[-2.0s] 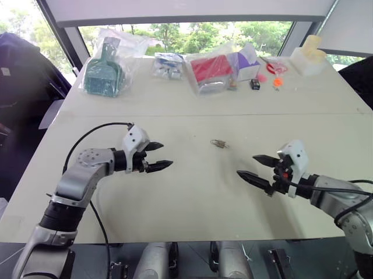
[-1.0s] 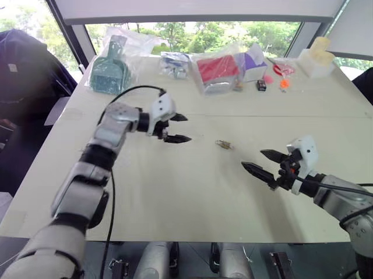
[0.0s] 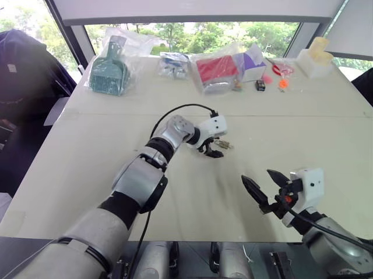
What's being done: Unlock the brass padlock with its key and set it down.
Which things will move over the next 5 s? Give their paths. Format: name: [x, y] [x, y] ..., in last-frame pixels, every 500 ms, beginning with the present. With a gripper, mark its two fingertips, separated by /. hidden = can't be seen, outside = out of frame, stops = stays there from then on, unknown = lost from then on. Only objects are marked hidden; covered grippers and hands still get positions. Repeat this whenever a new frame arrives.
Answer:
brass padlock: [222, 144] [225, 146] [226, 146] [223, 137] [221, 128] [219, 123] [219, 121] [220, 119] [222, 119] [225, 121] [230, 120]
small silver key: [231, 146] [233, 146] [233, 144] [231, 135] [230, 127] [229, 121] [229, 119] [229, 117] [233, 117] [235, 121] [244, 120]
left gripper: [220, 138]/[224, 156] [224, 140]/[228, 156] [226, 140]/[230, 155] [224, 132]/[227, 145] [222, 124]/[224, 135] [222, 119]/[223, 129] [222, 116]/[223, 126] [222, 113]/[223, 124] [226, 113]/[226, 124] [231, 115]/[230, 127] [235, 114]/[234, 127]
right gripper: [267, 170]/[241, 175] [266, 165]/[240, 170] [263, 160]/[239, 164] [250, 144]/[234, 143] [236, 128]/[230, 121] [228, 119]/[226, 108] [228, 118]/[227, 108] [229, 117]/[228, 109] [233, 117]/[231, 109] [233, 122]/[231, 119] [232, 123]/[231, 119]

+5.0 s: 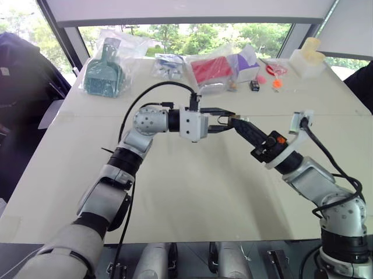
small silver key: [244, 120] [241, 121] [241, 120] [241, 119] [240, 120] [240, 120] [240, 119] [240, 121] [240, 121] [238, 123] [236, 124]
left gripper: [235, 114]/[234, 127] [235, 106]/[233, 133] [222, 100]/[226, 128] [214, 98]/[220, 123] [206, 92]/[214, 115] [205, 85]/[214, 108] [210, 98]/[217, 122] [214, 99]/[221, 122] stops
right gripper: [232, 123]/[231, 119] [230, 124]/[228, 120] [229, 123]/[228, 119] [229, 122]/[227, 118] [228, 122]/[227, 118] [227, 122]/[226, 118] [228, 122]/[227, 118] [227, 123]/[226, 119] [227, 124]/[226, 120] [226, 125]/[225, 121] [224, 126]/[223, 122]

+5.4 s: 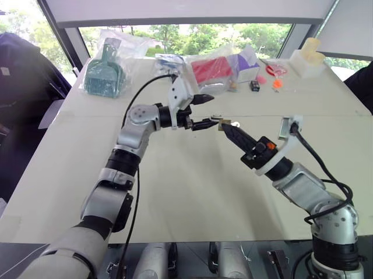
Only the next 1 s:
brass padlock: [222, 124] [219, 132] [215, 142]
small silver key: [235, 125] [230, 134] [225, 144]
left gripper: [214, 98]/[220, 121] [201, 115]/[208, 136] [184, 138]/[193, 156]
right gripper: [223, 127]/[221, 123] [220, 134]/[218, 130] [216, 141]/[214, 136]

